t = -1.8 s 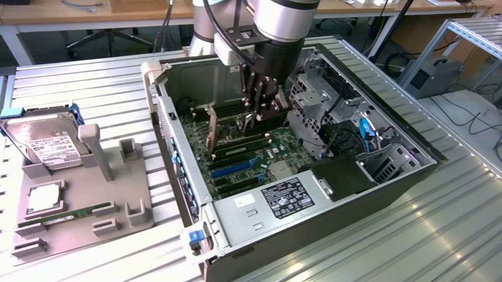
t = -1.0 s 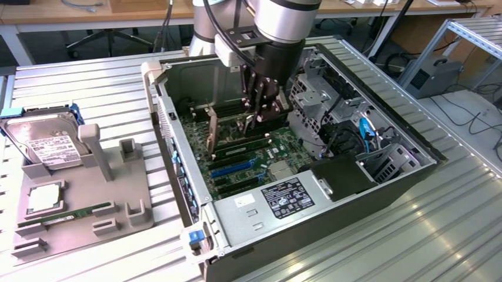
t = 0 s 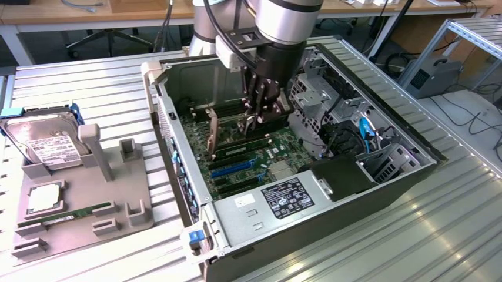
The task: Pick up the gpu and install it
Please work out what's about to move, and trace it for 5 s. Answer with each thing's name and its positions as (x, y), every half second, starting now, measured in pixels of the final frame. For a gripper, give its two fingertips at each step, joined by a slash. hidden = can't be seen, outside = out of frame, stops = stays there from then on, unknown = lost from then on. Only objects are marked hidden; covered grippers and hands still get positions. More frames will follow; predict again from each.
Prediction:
graphics card: (251, 129) (252, 131) (252, 131) (253, 132) (253, 132) (253, 133) (253, 134) (254, 136) stops

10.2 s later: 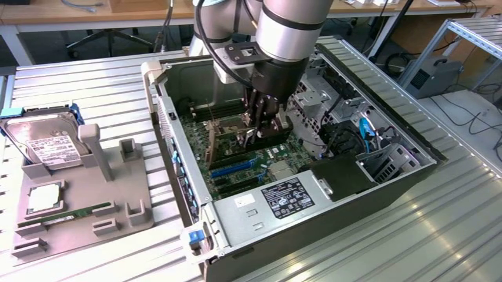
graphics card: (252, 141) (251, 141) (250, 142) (248, 143) (247, 144) (246, 146) (245, 146) (244, 147) (243, 148) (242, 149) (240, 151)
gripper: (253, 133)/(257, 140) (252, 133)/(256, 140) (251, 133)/(255, 140) (250, 135)/(253, 142) (249, 136)/(253, 143) (248, 137)/(252, 144) (247, 138)/(251, 145) (246, 139)/(250, 146) (246, 140)/(249, 147) (244, 141)/(247, 148) (242, 142)/(245, 149)

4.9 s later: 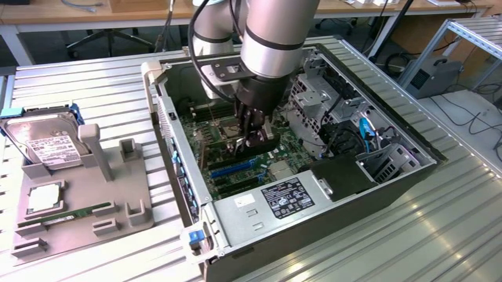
graphics card: (240, 150) (239, 151) (237, 152) (236, 153) (235, 154) (234, 155) (234, 156) (233, 157) (232, 158) stops
gripper: (242, 142)/(246, 149) (241, 143)/(244, 149) (239, 144)/(242, 151) (237, 146)/(240, 153) (236, 147)/(239, 154) (236, 148)/(239, 155) (235, 149)/(238, 156) (234, 150)/(237, 157) stops

